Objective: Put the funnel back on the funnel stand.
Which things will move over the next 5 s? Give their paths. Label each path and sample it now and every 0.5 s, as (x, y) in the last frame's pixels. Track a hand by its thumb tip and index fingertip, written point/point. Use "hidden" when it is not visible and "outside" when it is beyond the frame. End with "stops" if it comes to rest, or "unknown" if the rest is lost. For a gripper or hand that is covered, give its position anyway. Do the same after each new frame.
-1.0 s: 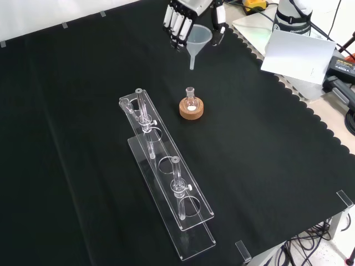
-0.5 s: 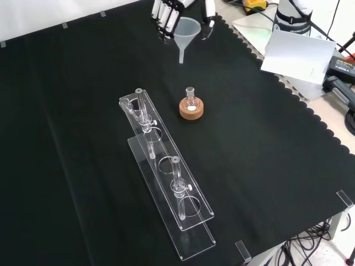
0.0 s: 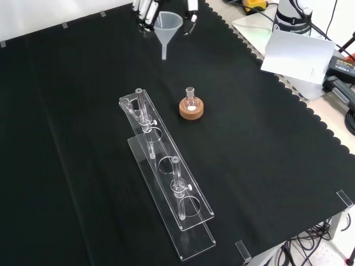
translucent plastic funnel: (166, 29) (150, 34) (145, 40) (143, 48) (143, 58) (142, 64) (140, 71) (139, 78) (139, 84) (137, 92) (135, 95)
five-fingered robot hand: (186, 33)/(149, 35) (169, 38)/(131, 41) (165, 44)/(127, 48) (163, 52)/(124, 57) (163, 62)/(125, 68) (162, 68)/(124, 76) (159, 75)/(122, 84) (158, 82)/(122, 92) (159, 88)/(124, 100) (158, 92)/(121, 106) (162, 84)/(122, 98)

